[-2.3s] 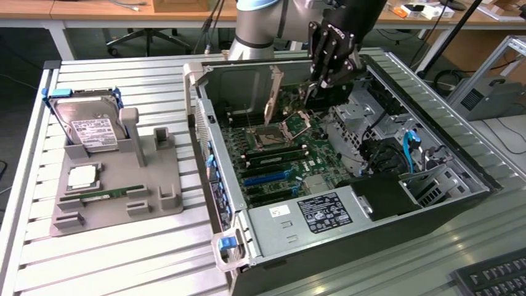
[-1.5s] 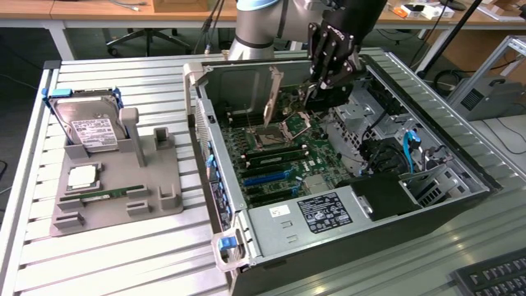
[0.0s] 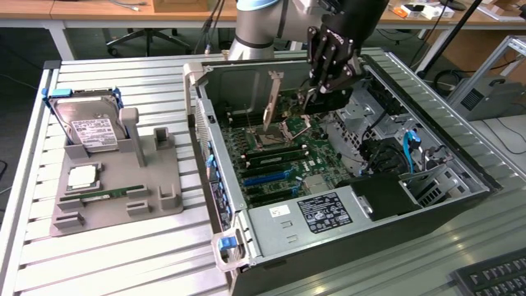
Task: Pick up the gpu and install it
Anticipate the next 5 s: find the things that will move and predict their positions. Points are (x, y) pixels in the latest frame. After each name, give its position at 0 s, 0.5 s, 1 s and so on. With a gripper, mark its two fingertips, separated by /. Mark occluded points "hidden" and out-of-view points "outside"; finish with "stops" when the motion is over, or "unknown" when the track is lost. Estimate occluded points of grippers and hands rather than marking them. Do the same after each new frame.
gripper: (313, 90)/(317, 97) (313, 92)/(317, 98) (313, 93)/(317, 99) (312, 94)/(316, 100) (310, 95)/(314, 101) (309, 96)/(313, 102) (308, 96)/(312, 103) stops

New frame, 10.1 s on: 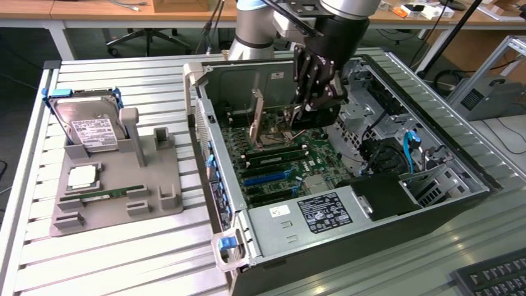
graphics card with metal bracket: (295, 119) (295, 120) (295, 121) (294, 123) (294, 124) (293, 127) (292, 130) (290, 135) (289, 138) stops
gripper: (300, 108)/(303, 114) (299, 109)/(303, 116) (299, 110)/(303, 117) (299, 111)/(302, 118) (298, 112)/(302, 119) (298, 114)/(302, 121) (297, 117)/(301, 124) (294, 126)/(297, 133) (293, 129)/(296, 136) stops

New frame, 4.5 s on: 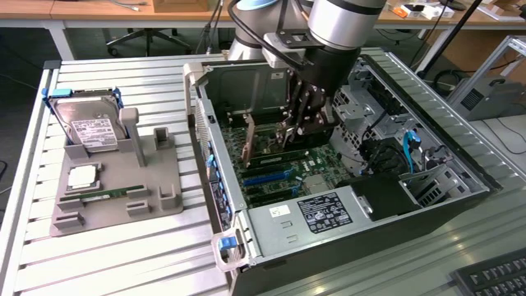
graphics card with metal bracket: (288, 139) (288, 141) (287, 143) (287, 144) (286, 146) (285, 148) (285, 150) (284, 152) (283, 154) stops
gripper: (292, 130)/(296, 137) (292, 131)/(296, 138) (292, 133)/(295, 140) (291, 135)/(295, 142) (290, 136)/(294, 143) (289, 138)/(293, 145) (288, 140)/(292, 147) (287, 142)/(291, 149) (287, 144)/(290, 151) stops

